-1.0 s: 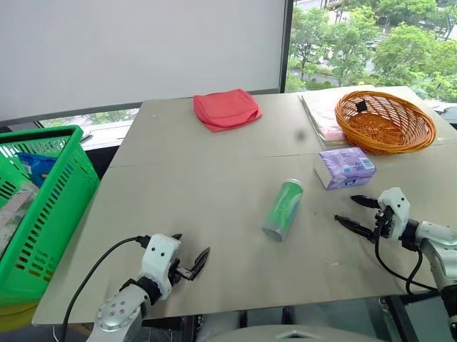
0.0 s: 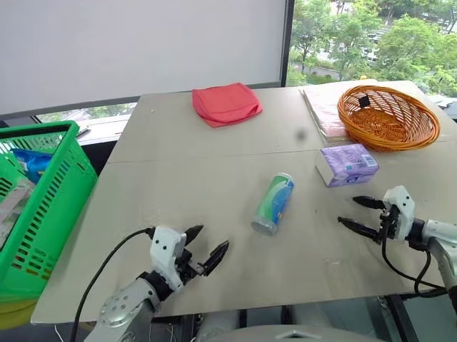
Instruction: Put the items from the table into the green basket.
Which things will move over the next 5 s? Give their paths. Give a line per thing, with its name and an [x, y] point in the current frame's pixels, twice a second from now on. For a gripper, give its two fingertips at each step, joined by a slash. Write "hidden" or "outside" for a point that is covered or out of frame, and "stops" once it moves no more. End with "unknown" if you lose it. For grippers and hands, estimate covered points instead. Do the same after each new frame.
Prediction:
green and blue drink can: [273, 204] [263, 202] [261, 202] [201, 199] [11, 128] hidden hidden hidden hidden hidden hidden
purple tissue pack: [346, 165] [335, 161] [320, 159] [312, 155] [346, 165] [342, 164] [338, 164] [311, 157] [272, 153] [306, 156] [311, 158]
left gripper: [204, 225]/[228, 241] [250, 192]/[273, 209] [254, 199]/[270, 212] [194, 194]/[208, 207] [6, 134]/[30, 138] [86, 134]/[111, 142] [167, 134]/[192, 145] [255, 136]/[276, 150] [217, 142]/[237, 162] [191, 157]/[214, 182] [190, 172]/[213, 198]
right gripper: [352, 199]/[338, 218] [338, 194]/[328, 226] [327, 199]/[321, 237] [299, 161]/[293, 199] [243, 136]/[244, 177] [276, 145]/[270, 179] [308, 154]/[295, 182] [341, 161]/[321, 183] [322, 140]/[304, 164] [308, 145]/[295, 160] [313, 152]/[302, 172]

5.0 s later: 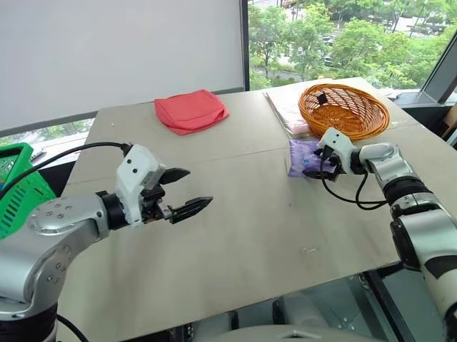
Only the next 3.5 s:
purple tissue pack: [311, 158] [314, 155] [277, 143] [246, 126] [209, 113] [71, 66] hidden hidden
left gripper: [190, 172]/[213, 198] [191, 170]/[214, 197] [217, 149]/[240, 163] [224, 128]/[244, 128] [192, 114]/[205, 115] [56, 66]/[76, 70] outside [157, 189]/[181, 193]
right gripper: [313, 152]/[302, 172] [314, 153]/[308, 166] [284, 142]/[276, 151] [262, 127]/[251, 137] [256, 126]/[247, 144] [250, 125]/[249, 150] [254, 121]/[253, 146] [294, 159]/[288, 178]

